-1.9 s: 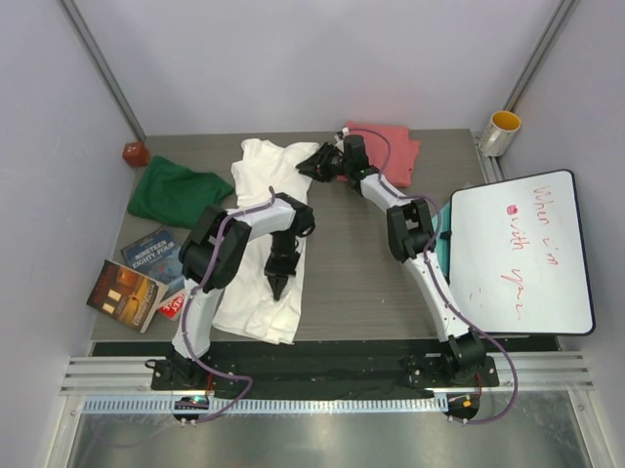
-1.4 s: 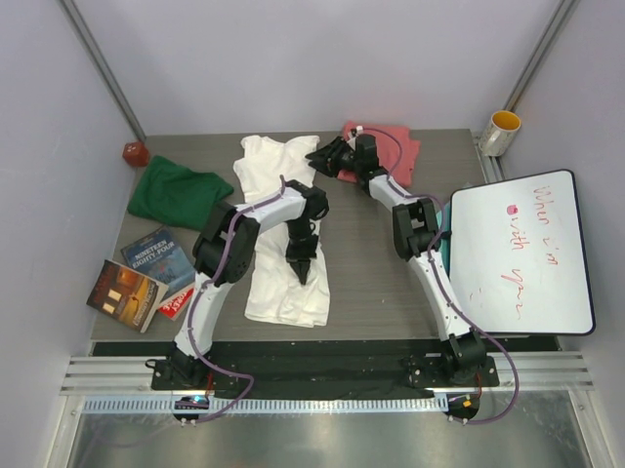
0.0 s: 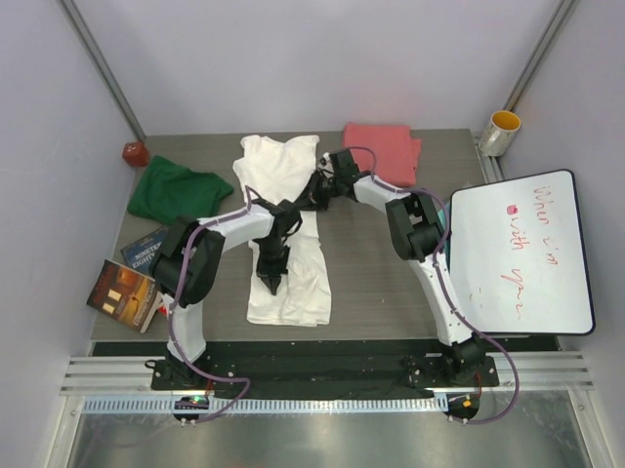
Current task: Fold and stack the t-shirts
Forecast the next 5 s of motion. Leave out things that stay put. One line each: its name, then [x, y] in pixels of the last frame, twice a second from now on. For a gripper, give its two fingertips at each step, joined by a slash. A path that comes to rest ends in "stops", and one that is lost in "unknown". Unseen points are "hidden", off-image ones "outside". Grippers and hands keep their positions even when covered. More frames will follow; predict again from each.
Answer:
robot's left gripper: [275, 293]/[275, 293] [278, 305]/[278, 305] [274, 306]/[276, 306] [258, 270]/[270, 270] [245, 283]/[262, 282] [244, 307]/[263, 303] [250, 304]/[268, 296] [260, 304]/[277, 293] [248, 317]/[265, 305] [249, 319]/[266, 308] [263, 323]/[270, 317]
robot's right gripper: [293, 207]/[294, 209] [295, 202]/[296, 202] [292, 198]/[296, 202] [303, 186]/[309, 192] [334, 242]/[343, 248] [346, 282]/[358, 288] [344, 287]/[357, 294] [331, 300]/[344, 308] [315, 306]/[328, 314] [311, 307]/[323, 315] [306, 312]/[315, 318]

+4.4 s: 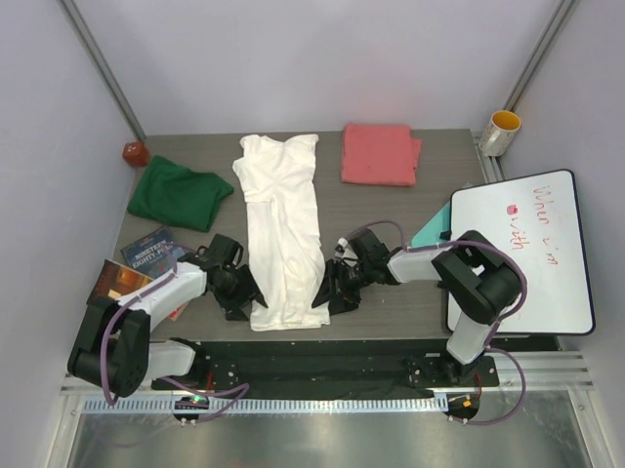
white t-shirt: [283, 232] [282, 232] [281, 233] [281, 227] [280, 217] [280, 202] [280, 198] stops
robot's left gripper: [248, 318]/[265, 306] [255, 322]/[269, 312] [267, 319]/[267, 319] [256, 305]/[256, 305] [257, 283]/[257, 283] [257, 244]/[257, 244] [256, 230]/[256, 230] [260, 210]/[260, 210] [260, 213]/[260, 213] [254, 209]/[258, 208] [248, 187]/[255, 184]
robot's right gripper: [314, 307]/[327, 314] [306, 310]/[317, 317] [311, 316]/[311, 317] [317, 309]/[317, 310] [311, 287]/[311, 287] [308, 247]/[308, 247] [298, 224]/[298, 224] [304, 209]/[305, 209] [302, 213]/[303, 213] [297, 201]/[303, 203] [298, 187]/[304, 191]

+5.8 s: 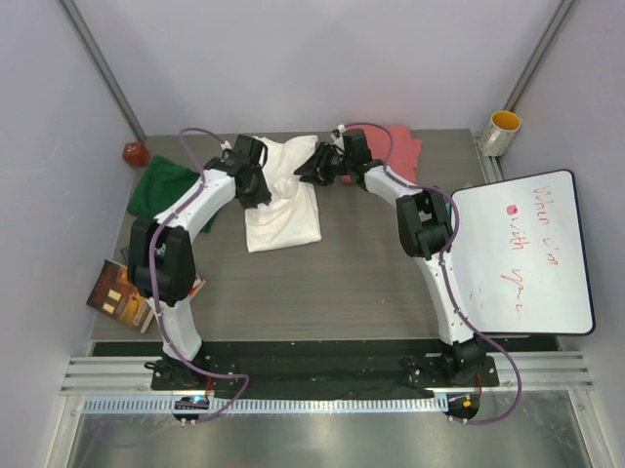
robot's left gripper: [258, 205]/[266, 203] [263, 224]/[269, 222] [268, 228]/[273, 227] [268, 217]/[273, 216] [264, 213]/[270, 212] [261, 201]/[267, 199] [255, 183]/[262, 181] [247, 189]/[254, 187] [249, 217]/[256, 215] [269, 226]/[275, 225] [270, 227]/[276, 226]
robot's right gripper: [295, 174]/[300, 179] [297, 185]/[302, 191] [301, 190]/[306, 195] [306, 201]/[311, 205] [293, 226]/[299, 228] [296, 233]/[302, 235] [292, 238]/[297, 239] [286, 221]/[291, 222] [285, 214]/[290, 215] [284, 197]/[289, 198] [295, 182]/[301, 184]

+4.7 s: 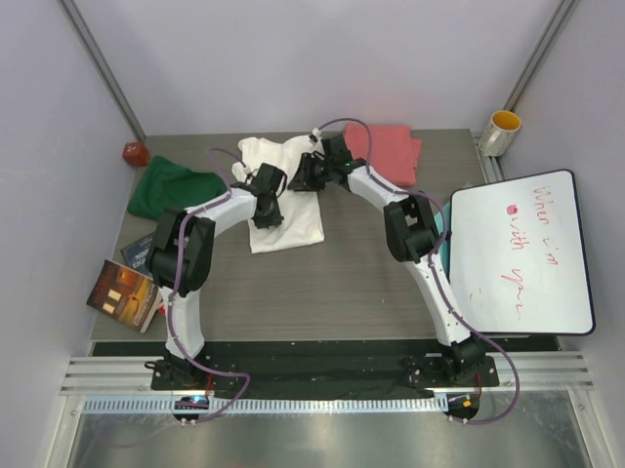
white t-shirt: [282, 194] [283, 195] [289, 201] [295, 222] [302, 246] [307, 261] stops
robot's left gripper: [270, 227]/[276, 225] [272, 229]/[278, 228] [275, 234]/[281, 233] [282, 258]/[288, 257] [293, 290]/[300, 290] [281, 301]/[292, 301] [254, 294]/[278, 292] [239, 320]/[263, 315] [245, 316]/[267, 311] [259, 309]/[280, 303] [276, 307]/[291, 302]
robot's right gripper: [289, 188]/[294, 190] [302, 191]/[308, 193] [304, 220]/[308, 220] [313, 237]/[319, 236] [318, 274]/[325, 273] [326, 283]/[336, 282] [335, 264]/[351, 261] [342, 308]/[360, 308] [335, 310]/[351, 312] [325, 308]/[340, 310] [320, 314]/[334, 316]

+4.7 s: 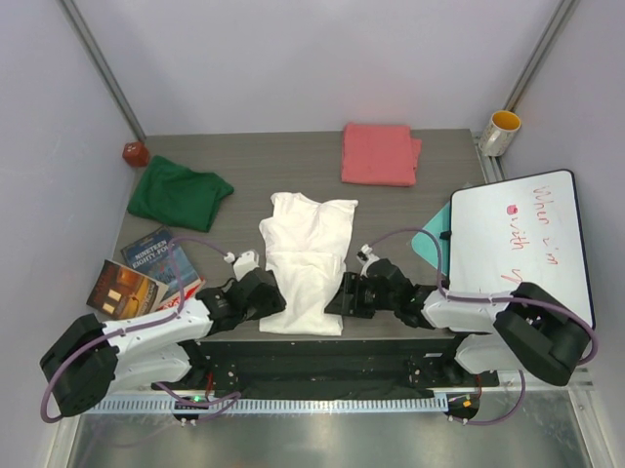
white t-shirt: [307, 264] [305, 267] [304, 270] [303, 266] [303, 244] [303, 228] [306, 220] [309, 216] [312, 215] stops
robot's left gripper: [265, 308]/[283, 303] [281, 307]/[290, 304] [273, 312]/[274, 312] [271, 306]/[272, 306] [264, 266]/[267, 266] [273, 231]/[275, 231] [282, 209]/[284, 208] [297, 200]/[300, 199] [304, 202]/[307, 201] [302, 190]/[313, 188] [296, 189]/[307, 187]
robot's right gripper: [326, 311]/[340, 312] [318, 317]/[325, 318] [330, 324]/[331, 324] [326, 315]/[327, 315] [320, 276]/[322, 276] [321, 241]/[322, 241] [320, 231]/[321, 231] [327, 226]/[328, 227] [330, 221]/[331, 222] [332, 216]/[339, 220] [342, 204]/[347, 212]

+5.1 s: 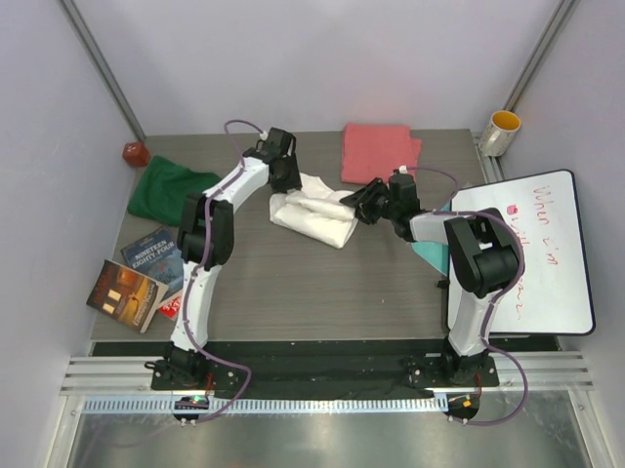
white t-shirt: [313, 211] [313, 205] [313, 205] [313, 204] [312, 201] [312, 200] [311, 202] [309, 208] [297, 228] [292, 239] [292, 242]
robot's left gripper: [288, 191]/[299, 188] [251, 187]/[262, 183] [287, 203]/[295, 202] [306, 207]/[313, 206] [315, 185]/[322, 185] [301, 176]/[309, 175] [295, 194]/[300, 193] [283, 212]/[288, 212] [274, 229]/[280, 229] [256, 239]/[277, 237] [232, 257]/[254, 250]
robot's right gripper: [341, 201]/[347, 209] [341, 181]/[345, 191] [341, 189]/[345, 199] [338, 183]/[342, 193] [343, 180]/[351, 191] [348, 189]/[357, 198] [332, 182]/[342, 189] [334, 189]/[343, 197] [320, 214]/[331, 220] [316, 232]/[328, 237] [316, 225]/[328, 228]

